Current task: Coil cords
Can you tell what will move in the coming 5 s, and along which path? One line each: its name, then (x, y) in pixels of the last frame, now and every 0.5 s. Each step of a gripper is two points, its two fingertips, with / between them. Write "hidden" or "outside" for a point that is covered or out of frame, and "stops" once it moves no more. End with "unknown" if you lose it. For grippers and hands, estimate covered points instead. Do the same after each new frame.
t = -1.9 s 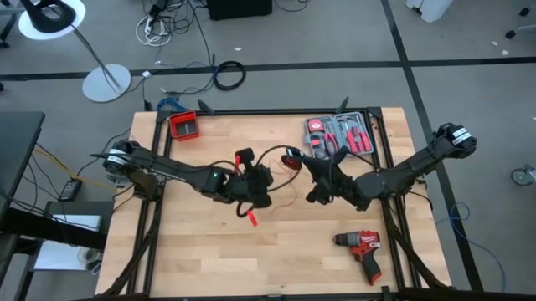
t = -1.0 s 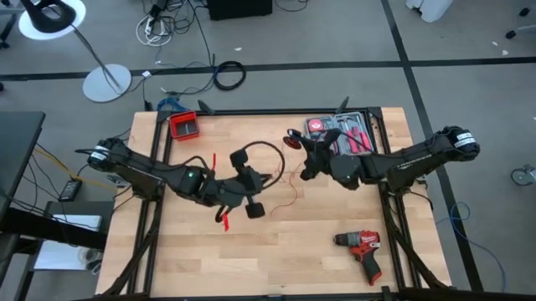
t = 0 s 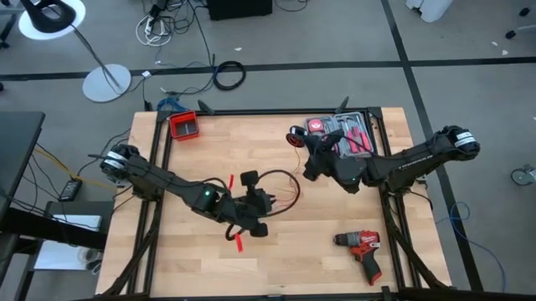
spool of red wire: (296, 137) (292, 151) (286, 168) (284, 171) (284, 171) (280, 166) (277, 169) (277, 178) (277, 188) stops
thin red wire: (291, 184) (292, 190) (290, 198) stops
robot's left gripper: (274, 195)/(275, 199) (267, 177)/(268, 182) (272, 174)/(273, 179) (275, 173)/(275, 178) (278, 174)/(278, 174) (274, 170)/(274, 170) (270, 171)/(270, 171) (273, 176)/(273, 176) (266, 194)/(266, 194) (273, 198)/(273, 198) (271, 192)/(271, 192)
robot's right gripper: (304, 137)/(304, 137) (301, 150)/(301, 150) (293, 165)/(293, 165) (292, 168)/(292, 168) (291, 169)/(291, 168) (292, 169)/(293, 164) (293, 179)/(294, 172) (286, 179)/(287, 173) (290, 186)/(290, 181) (292, 196)/(291, 190) (289, 183)/(289, 178)

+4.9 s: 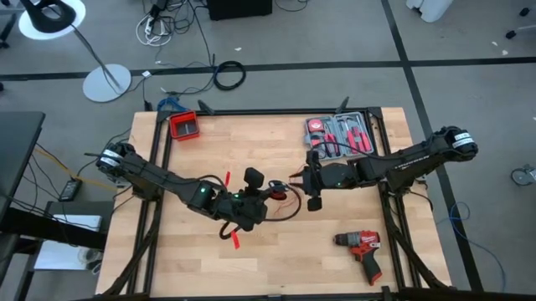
spool of red wire: (277, 190) (280, 186) (280, 185) (280, 184) (281, 180) (282, 174) (283, 168) (283, 163) (282, 163) (282, 163) (285, 158)
robot's left gripper: (270, 193)/(270, 193) (272, 190)/(272, 190) (273, 189)/(273, 189) (273, 189)/(273, 189) (272, 177)/(273, 184) (268, 176)/(271, 183) (274, 173)/(277, 180) (279, 171)/(282, 178) (278, 167)/(281, 175) (277, 165)/(281, 173) (269, 170)/(273, 177)
robot's right gripper: (290, 184)/(290, 178) (290, 180)/(290, 175) (287, 183)/(288, 178) (287, 182)/(287, 182) (289, 176)/(289, 176) (296, 166)/(296, 166) (294, 166)/(294, 166) (294, 158)/(294, 158) (293, 160)/(293, 160) (293, 161)/(293, 161) (296, 157)/(296, 157)

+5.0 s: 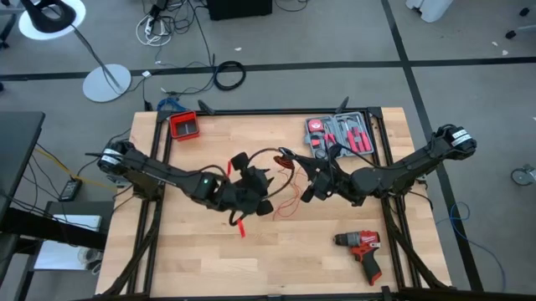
spool of red wire: (285, 158) (287, 159) (283, 162) (279, 160) (279, 159) (283, 158) (282, 164) (283, 166) (284, 169) (285, 166) (286, 140)
robot's left gripper: (269, 170)/(273, 177) (267, 197)/(270, 205) (271, 201)/(271, 208) (274, 177)/(275, 183) (272, 175)/(274, 181) (272, 175)/(273, 181) (271, 175)/(273, 181) (272, 174)/(273, 180) (268, 174)/(268, 174) (261, 170)/(261, 170) (267, 179)/(267, 179)
robot's right gripper: (296, 157)/(296, 157) (297, 157)/(297, 157) (293, 162)/(293, 162) (287, 155)/(287, 155) (287, 157)/(287, 157) (293, 153)/(293, 153) (288, 159)/(288, 159) (285, 158)/(285, 158) (287, 163)/(287, 163) (293, 166)/(293, 166) (296, 137)/(296, 137)

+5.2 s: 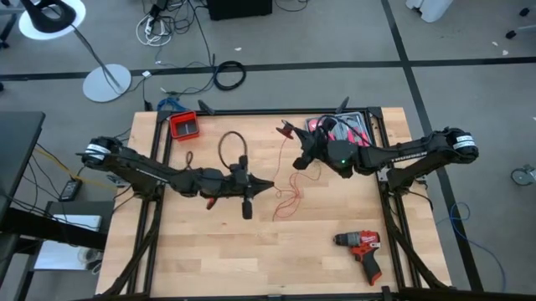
spool of red wire: (286, 130) (293, 138) (300, 147) (307, 156) (304, 121) (296, 102) (285, 159) (300, 184) (303, 162) (303, 129) (292, 120)
robot's left gripper: (274, 185)/(274, 185) (281, 187)/(281, 187) (264, 178)/(264, 178) (266, 176)/(266, 176) (267, 189)/(267, 189) (265, 190)/(265, 190) (253, 176)/(253, 176) (258, 171)/(258, 171) (259, 170)/(259, 170) (265, 182)/(265, 182) (265, 195)/(265, 195)
robot's right gripper: (295, 129)/(295, 129) (289, 136)/(289, 136) (301, 164)/(301, 164) (313, 154)/(313, 154) (313, 118)/(313, 118) (304, 106)/(304, 106) (291, 165)/(291, 165) (308, 181)/(308, 181) (320, 163)/(320, 163) (323, 125)/(323, 125) (300, 116)/(300, 116)

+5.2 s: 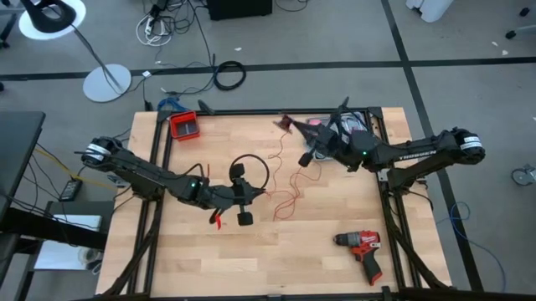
spool of red wire: (285, 123) (293, 111) (295, 113) (290, 137) (296, 164) (313, 181) (322, 152) (317, 135) (304, 132) (298, 136) (296, 140)
thin red wire: (289, 177) (290, 177) (288, 178) (283, 181) (278, 182) (277, 184) (281, 184) stops
robot's left gripper: (265, 191)/(265, 191) (269, 195)/(269, 195) (262, 205)/(262, 205) (245, 190)/(245, 190) (235, 174)/(235, 174) (238, 168)/(238, 168) (244, 183)/(244, 183) (251, 188)/(251, 190) (252, 176)/(255, 185) (269, 168)/(273, 176) (279, 165)/(283, 173)
robot's right gripper: (293, 123)/(293, 123) (299, 117)/(299, 117) (305, 109)/(305, 109) (297, 136)/(297, 136) (302, 170)/(302, 170) (319, 178)/(319, 178) (332, 153)/(332, 153) (324, 133)/(324, 133) (313, 134)/(313, 134) (307, 137)/(307, 137) (307, 140)/(307, 140)

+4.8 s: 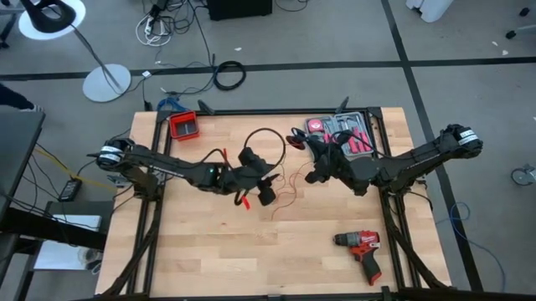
spool of red wire: (296, 139) (295, 141) (297, 137) (300, 129) (301, 145) (301, 168) (304, 167) (303, 148) (295, 126) (296, 124) (291, 137)
robot's left gripper: (275, 166)/(279, 174) (279, 164)/(284, 173) (280, 166)/(280, 167) (286, 179)/(286, 179) (271, 182)/(271, 182) (249, 165)/(249, 165) (247, 161)/(247, 161) (257, 171)/(257, 171) (270, 181)/(270, 182) (281, 199)/(281, 199) (266, 187)/(266, 187)
robot's right gripper: (307, 139)/(307, 139) (305, 141)/(305, 141) (305, 142)/(305, 142) (309, 132)/(309, 132) (302, 140)/(302, 140) (306, 171)/(306, 171) (312, 171)/(312, 171) (314, 142)/(314, 142) (305, 126)/(305, 126) (309, 119)/(309, 119) (304, 142)/(304, 142)

